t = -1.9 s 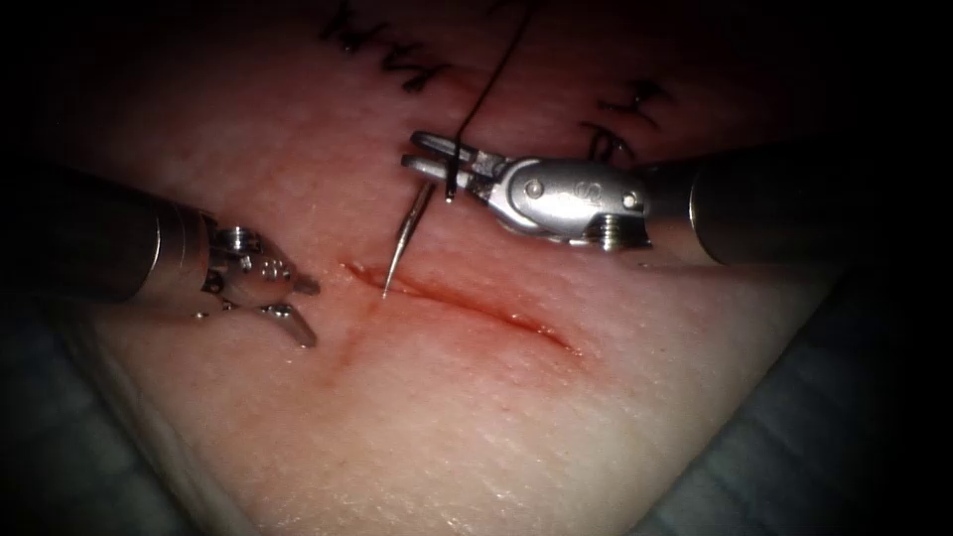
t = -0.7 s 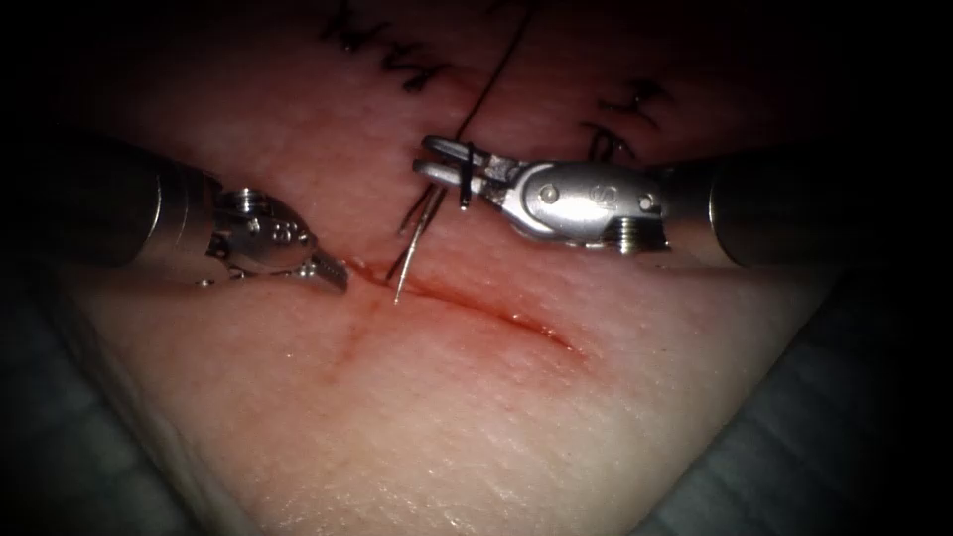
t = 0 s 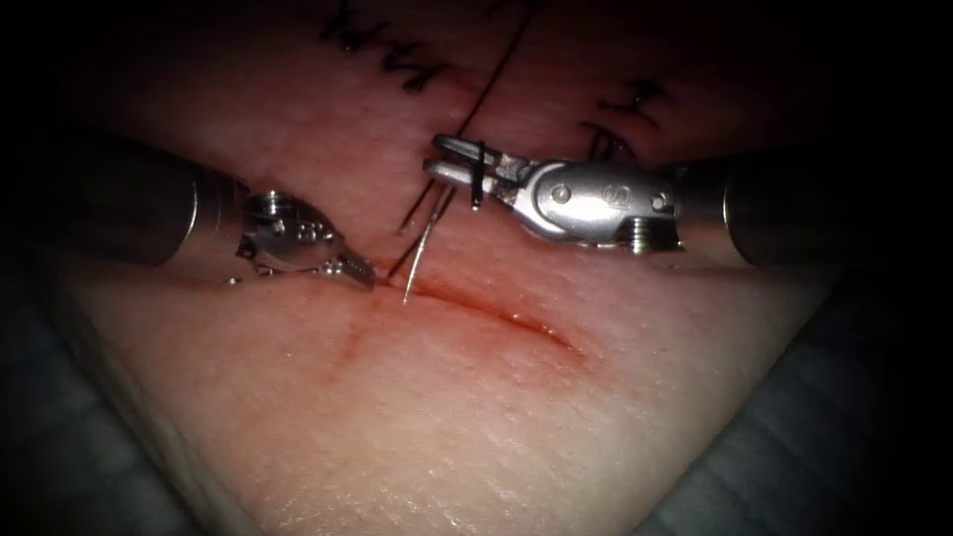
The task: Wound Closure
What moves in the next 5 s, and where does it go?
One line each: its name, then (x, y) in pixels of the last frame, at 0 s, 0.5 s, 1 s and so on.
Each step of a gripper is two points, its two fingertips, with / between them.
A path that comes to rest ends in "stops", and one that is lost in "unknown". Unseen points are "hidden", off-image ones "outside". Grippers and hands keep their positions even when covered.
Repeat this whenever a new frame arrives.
curved suture needle: (442, 220) (439, 220) (434, 226) (426, 222) (408, 218) (380, 226) (368, 230) (369, 229) (372, 227) (385, 222) (395, 219)
black suture thread: (484, 101) (482, 101) (477, 102) (470, 104) (457, 112) (442, 127) (439, 134) (442, 134) (448, 131) (462, 114) (474, 101)
left gripper: (375, 274)/(372, 287) (396, 284)/(390, 292) (395, 289)/(388, 299) (388, 289)/(378, 303) (383, 288)/(371, 304) (377, 277)/(365, 297) (359, 259)/(350, 293) (335, 239)/(331, 292) (316, 235)/(316, 298) (318, 291)/(319, 330) (320, 337)/(322, 356)
right gripper: (435, 140)/(424, 165) (432, 140)/(421, 165) (426, 146)/(416, 171) (421, 144)/(410, 168) (396, 152)/(387, 177) (364, 174)/(355, 199) (352, 182)/(343, 206) (353, 180)/(344, 202) (359, 176)/(349, 197) (380, 163)/(369, 183) (397, 153)/(384, 170)

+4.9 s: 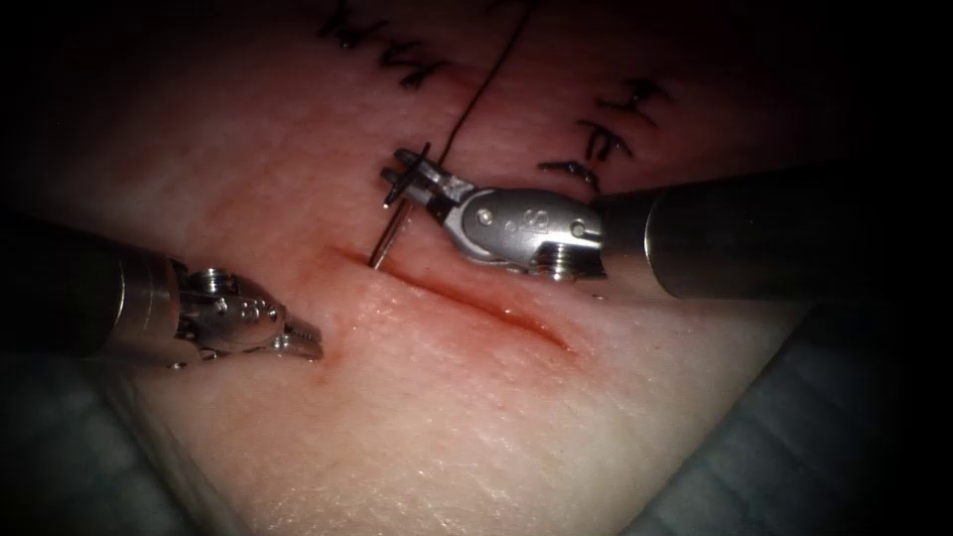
curved suture needle: (396, 217) (389, 224) (383, 226) (380, 226) (380, 227) (377, 231) (374, 238) (373, 244) (369, 252) (354, 266) (334, 282)
black suture thread: (474, 101) (475, 101) (468, 109) (462, 116) (463, 113) (461, 113) (457, 116) (456, 118) (454, 121) (446, 130) (438, 139)
right gripper: (398, 153)/(384, 171) (394, 151)/(382, 166) (386, 150)/(377, 162) (378, 152)/(374, 159) (376, 157)/(373, 164) (372, 165)/(370, 171) (366, 176)/(366, 182) (366, 188)/(365, 194) (363, 200)/(361, 206) (349, 217)/(347, 223) (331, 234)/(330, 240)

